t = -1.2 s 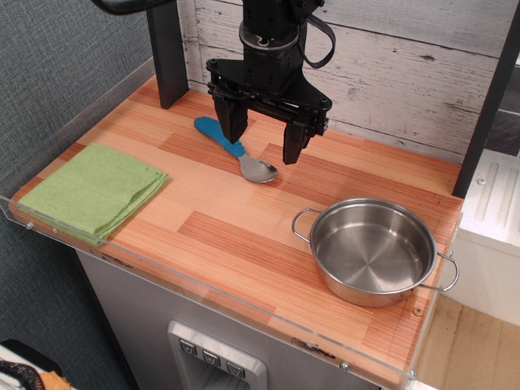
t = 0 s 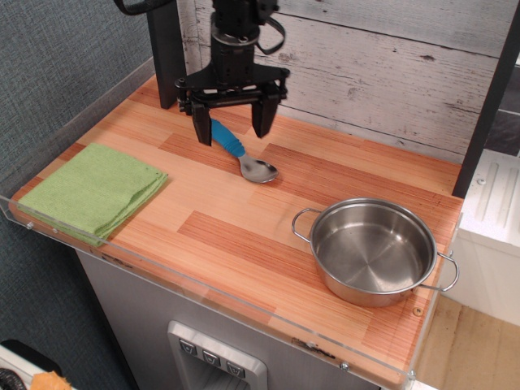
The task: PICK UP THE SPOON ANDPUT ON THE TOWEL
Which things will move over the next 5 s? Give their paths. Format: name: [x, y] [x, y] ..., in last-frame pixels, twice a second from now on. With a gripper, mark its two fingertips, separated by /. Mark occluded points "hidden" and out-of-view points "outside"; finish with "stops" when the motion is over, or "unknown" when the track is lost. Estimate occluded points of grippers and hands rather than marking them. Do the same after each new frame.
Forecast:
blue-handled spoon: [236, 151] [236, 151] [239, 150] [234, 153] [210, 150] [156, 152] [105, 166] [75, 177] [78, 177] stops
black robot gripper: [206, 145]/[262, 136] [210, 148]/[260, 136] [216, 154]/[256, 142] [214, 158]/[245, 149] [193, 155]/[219, 150] [142, 155]/[170, 156] [94, 166]/[122, 170] [65, 175]/[93, 178] [64, 175]/[97, 176] [55, 178]/[101, 177] [63, 163]/[120, 163]

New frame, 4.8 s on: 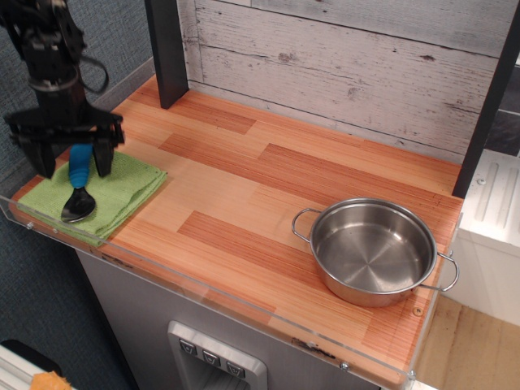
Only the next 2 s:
black robot gripper: [48, 177]/[104, 175] [85, 141]/[145, 144] [142, 146]/[204, 156] [209, 139]/[270, 154] [245, 128]/[303, 145]

